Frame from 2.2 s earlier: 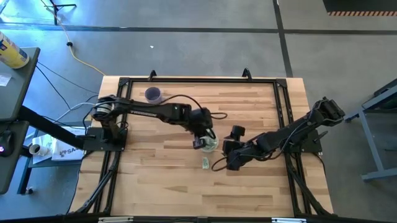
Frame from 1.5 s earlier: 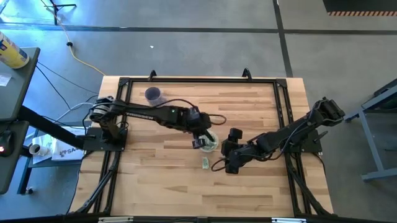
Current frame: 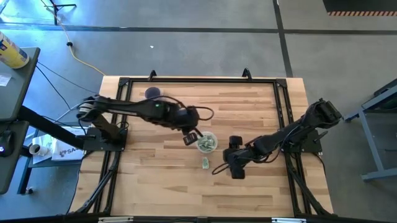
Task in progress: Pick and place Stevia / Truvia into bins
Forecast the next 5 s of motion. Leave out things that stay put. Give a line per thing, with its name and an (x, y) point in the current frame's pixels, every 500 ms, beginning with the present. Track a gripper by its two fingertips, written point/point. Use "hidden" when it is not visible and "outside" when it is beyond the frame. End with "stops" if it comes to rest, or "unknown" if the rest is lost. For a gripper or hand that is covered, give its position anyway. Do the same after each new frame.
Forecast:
green sweetener packet: (205, 163) (205, 163) hidden hidden hidden hidden hidden hidden hidden hidden (207, 144)
robot's left gripper: (194, 123)/(195, 126) (174, 123)/(176, 126) (163, 113)/(165, 116) (153, 106)/(155, 109) (152, 105)/(154, 109) (150, 106)/(152, 109) (153, 137)/(154, 139) (149, 145)/(149, 147) (149, 143)/(149, 145) (148, 140)/(148, 142) (148, 139)/(148, 141)
robot's right gripper: (226, 166)/(226, 153) (212, 168)/(217, 157) (198, 169)/(206, 159) (201, 169)/(210, 163) (217, 171)/(217, 170) (218, 154)/(218, 154) (204, 143)/(204, 143) (203, 146)/(203, 146) (202, 147)/(205, 142) (201, 142)/(206, 134) (198, 131)/(199, 129)

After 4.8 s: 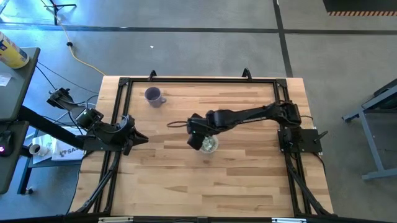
robot's left gripper: (148, 139)/(148, 142) (147, 139)/(148, 141) (147, 138)/(147, 141) (149, 139)/(149, 142) (152, 123)/(153, 125) (154, 119)/(155, 121) (161, 121)/(160, 124) (161, 124)/(161, 126) (162, 130)/(162, 132) (158, 126)/(157, 128) (157, 124)/(156, 127)
robot's right gripper: (196, 134)/(200, 130) (201, 137)/(202, 137) (204, 138)/(205, 136) (209, 139)/(210, 135) (228, 138)/(228, 137) (261, 112)/(262, 112) (264, 117)/(264, 116) (257, 123)/(257, 122) (253, 123)/(253, 122) (253, 127)/(253, 126) (253, 128)/(253, 126)

